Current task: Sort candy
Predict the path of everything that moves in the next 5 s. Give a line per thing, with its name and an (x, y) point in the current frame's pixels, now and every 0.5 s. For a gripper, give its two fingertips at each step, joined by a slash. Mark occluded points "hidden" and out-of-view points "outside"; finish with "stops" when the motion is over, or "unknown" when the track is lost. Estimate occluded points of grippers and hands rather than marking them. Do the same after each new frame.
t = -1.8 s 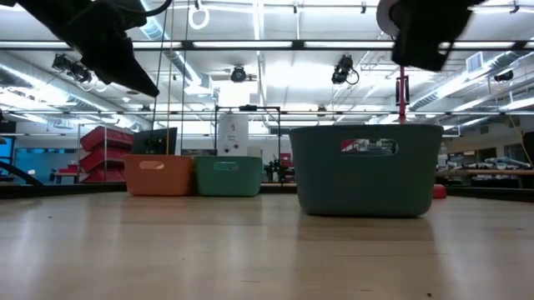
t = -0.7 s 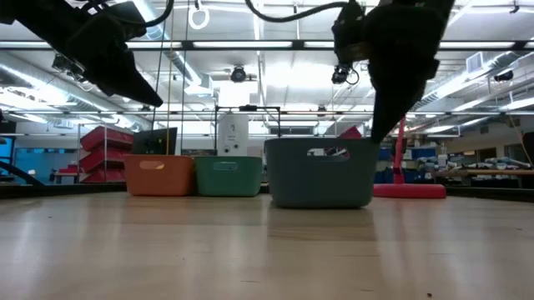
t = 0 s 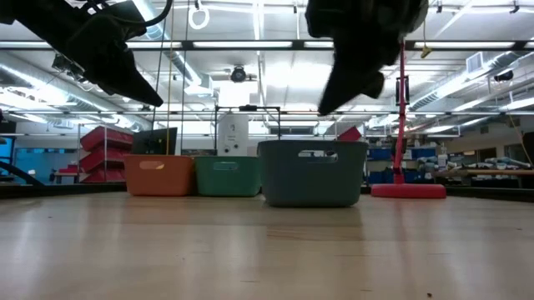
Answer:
robot's left gripper: (160, 104)/(160, 104) (161, 103)/(161, 103) (162, 102)/(162, 102) (164, 100)/(164, 100) (164, 99)/(164, 99) (167, 96)/(167, 95) (169, 43)/(168, 43) (153, 8)/(152, 6) (149, 7)/(149, 6) (150, 18)/(149, 16) (150, 20)/(150, 19)
robot's right gripper: (326, 112)/(326, 112) (273, 129)/(273, 129) (266, 133)/(266, 133) (249, 126)/(249, 126) (250, 129)/(250, 129) (238, 108)/(238, 108) (234, 101)/(234, 101) (214, 124)/(214, 124) (237, 147)/(237, 147) (253, 158)/(253, 158) (259, 86)/(259, 86)

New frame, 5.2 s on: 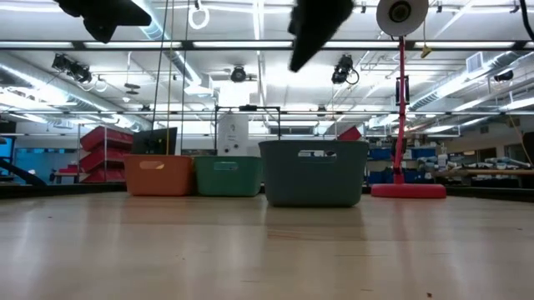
dark gray plastic bin: (314, 173) (314, 173) (311, 174) (303, 174) (298, 175) stops
robot's right gripper: (290, 68)/(290, 68) (359, 131)/(359, 131) (330, 159)/(330, 159) (308, 156)/(308, 156) (299, 155)/(299, 155) (297, 156)/(297, 156) (304, 160)/(304, 160) (302, 160)/(302, 160) (305, 162)/(305, 162) (298, 159)/(298, 159) (298, 151)/(298, 151)

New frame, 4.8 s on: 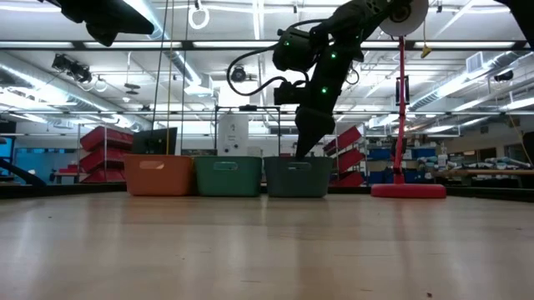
robot's left gripper: (153, 31)/(153, 31) (153, 32)/(152, 31) (153, 31)/(153, 31) (153, 32)/(153, 31) (153, 31)/(153, 31) (153, 31)/(153, 31) (153, 31)/(153, 31) (153, 31)/(152, 30) (153, 31)/(152, 30) (181, 11)/(180, 11) outside
robot's right gripper: (298, 159)/(298, 159) (312, 123)/(312, 123) (332, 140)/(332, 140) (338, 172)/(338, 172) (333, 177)/(333, 177) (328, 176)/(328, 176) (329, 177)/(329, 177) (321, 145)/(321, 145) (298, 83)/(298, 83) (286, 37)/(286, 37) outside

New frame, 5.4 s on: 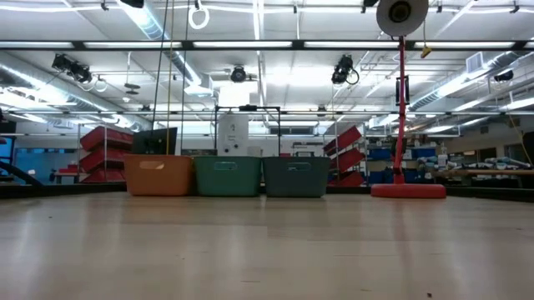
robot's left gripper: outside outside (121, 9)/(120, 8) (122, 34)/(121, 34) (122, 38)/(121, 37) (122, 41)/(121, 40) (112, 40)/(110, 40) (132, 90)/(132, 90) (135, 89)/(135, 89) stops
robot's right gripper: outside outside outside outside outside (436, 13)/(436, 13) (436, 30)/(436, 30) (433, 38)/(433, 38) stops

